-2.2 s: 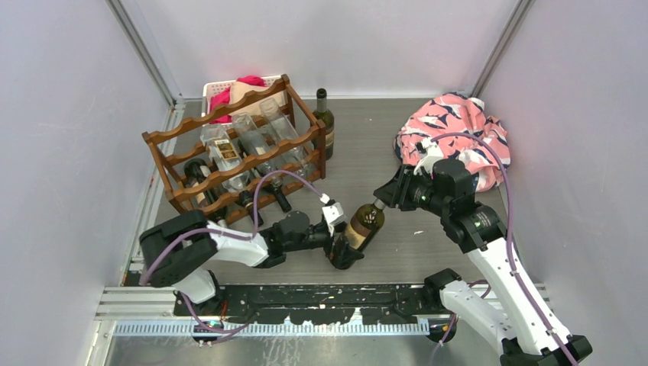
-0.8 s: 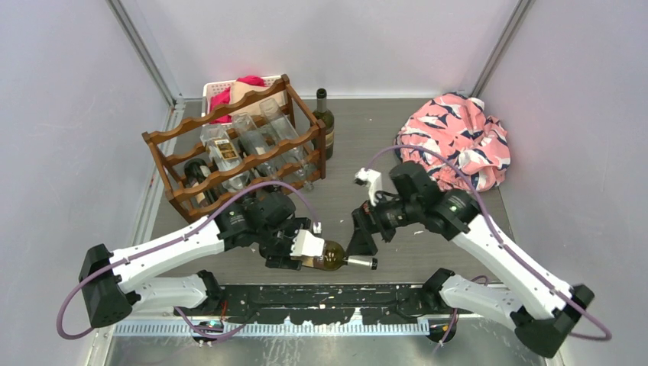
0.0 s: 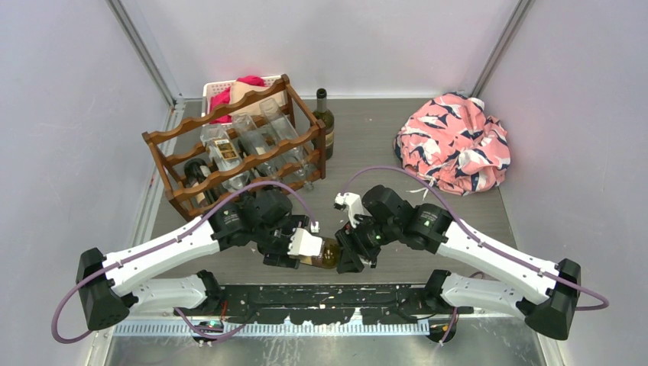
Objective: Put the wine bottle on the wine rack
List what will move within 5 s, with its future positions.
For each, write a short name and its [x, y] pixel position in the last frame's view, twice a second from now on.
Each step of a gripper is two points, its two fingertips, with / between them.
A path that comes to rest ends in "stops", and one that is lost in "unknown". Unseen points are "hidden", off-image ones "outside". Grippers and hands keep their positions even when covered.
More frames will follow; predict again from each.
wine bottle with brown and gold label: [316, 252] [316, 251] [315, 253] [321, 247] [322, 242] [319, 238] [316, 238] [314, 238] [308, 238] [301, 240] [292, 250]
robot's left gripper: [297, 235]/[291, 261] [296, 235]/[291, 261] [296, 236]/[290, 262] [303, 229]/[298, 261] [298, 195]/[305, 229] [268, 149]/[286, 170] [273, 142]/[284, 154] [280, 149]/[283, 153] [282, 150]/[285, 154] [293, 149]/[296, 152] [299, 148]/[302, 151]
robot's right gripper: [338, 270]/[350, 255] [338, 269]/[348, 256] [341, 269]/[345, 262] [346, 268]/[351, 261] [354, 266]/[360, 259] [348, 265]/[354, 259] [344, 264]/[350, 259] [343, 266]/[349, 260] [337, 264]/[342, 258] [332, 266]/[337, 260] [323, 277]/[328, 270]

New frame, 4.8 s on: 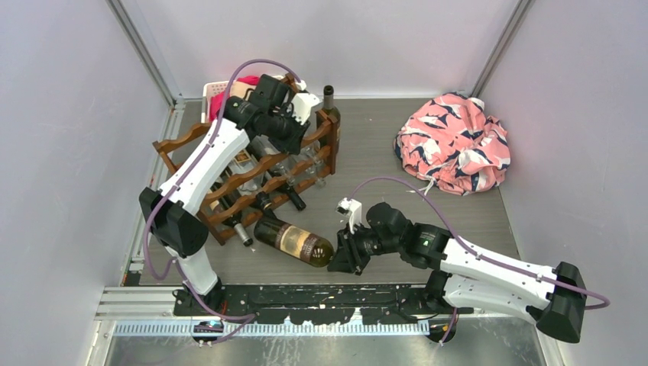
wine bottle with brown and gold label: [298, 243] [284, 259] [276, 251] [263, 235] [253, 222] [236, 208] [225, 193] [221, 186] [216, 182] [213, 181] [211, 179]
robot's left gripper: [297, 149]/[300, 152] [302, 144]/[309, 150] [288, 127]/[305, 144] [255, 141]/[277, 161] [241, 153]/[264, 173] [236, 160]/[259, 181] [234, 162]/[257, 183] [232, 162]/[256, 183] [226, 160]/[251, 181] stops
robot's right gripper: [328, 268]/[333, 262] [318, 281]/[322, 274] [308, 273]/[313, 265] [295, 260]/[300, 252] [283, 250]/[289, 242] [258, 234]/[266, 227] [239, 220]/[248, 214] [230, 210]/[240, 205] [226, 213]/[236, 208] [226, 212]/[237, 207] [221, 203]/[235, 198]

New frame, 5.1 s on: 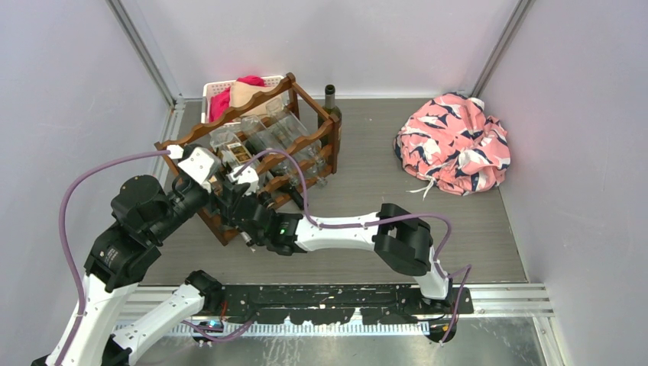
dark green wine bottle: [331, 123] [331, 123] [331, 123] [331, 123] [331, 123] [331, 123] [331, 123] [331, 123] [335, 123] [353, 134] [380, 163]
robot's left gripper: [225, 161]/[250, 181] [224, 161]/[250, 181] [213, 158]/[242, 179] [233, 163]/[255, 191] [253, 163]/[273, 187] [256, 166]/[275, 189] [255, 169]/[275, 191] [256, 171]/[275, 192] [257, 171]/[275, 192] [263, 171]/[280, 192] [294, 179]/[305, 199]
robot's right gripper: [220, 200]/[234, 195] [215, 205]/[232, 198] [220, 213]/[238, 202] [242, 223]/[264, 200] [337, 147]/[369, 137] [344, 92]/[374, 90] [320, 93]/[348, 88] [319, 96]/[343, 90] [329, 93]/[338, 91] [355, 106]/[365, 104] [397, 129]/[407, 130]

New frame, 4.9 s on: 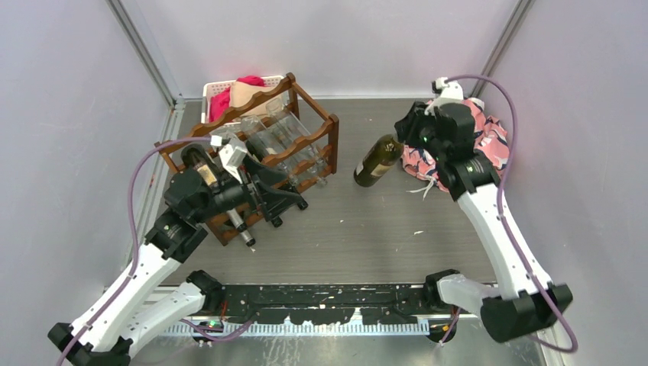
dark green wine bottle: [381, 158] [372, 198] [365, 216] [361, 221] [357, 228] [353, 236] [349, 247] [345, 256] [346, 255] [352, 251] [364, 242]
robot's left gripper: [289, 176]/[301, 195] [325, 210]/[332, 242] [333, 214]/[341, 247] [344, 219]/[356, 247] [344, 223]/[354, 244] [331, 240]/[333, 264] [320, 250]/[316, 275] [324, 247]/[320, 270] [325, 249]/[322, 272] [331, 244]/[327, 269] [321, 214]/[322, 251]
robot's right gripper: [397, 124]/[407, 125] [394, 164]/[404, 165] [386, 184]/[394, 185] [382, 185]/[390, 187] [383, 185]/[391, 187] [377, 190]/[401, 184] [363, 235]/[377, 215] [357, 263]/[366, 234] [354, 272]/[357, 243] [359, 271]/[363, 242] [373, 263]/[382, 235]

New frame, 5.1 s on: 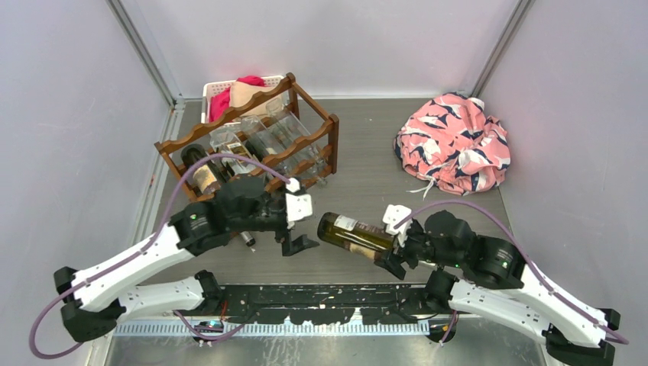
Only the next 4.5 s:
dark green wine bottle: [367, 240] [356, 184] [331, 113] [301, 99] [297, 98] [294, 102] stops
robot's left gripper: [315, 205]/[320, 242] [275, 163]/[299, 198] [250, 154]/[279, 186] [236, 140]/[270, 168] [237, 137]/[272, 164] [236, 136]/[271, 162] [240, 138]/[275, 164] [249, 134]/[281, 157] [229, 102]/[254, 101] [192, 84]/[223, 91]
robot's right gripper: [375, 260]/[386, 233] [356, 217]/[374, 191] [324, 122]/[348, 108] [299, 117]/[321, 106] [293, 113]/[315, 104] [289, 116]/[311, 108] [288, 113]/[313, 104] [314, 104]/[342, 96] [407, 68]/[443, 77] [455, 50]/[486, 74]

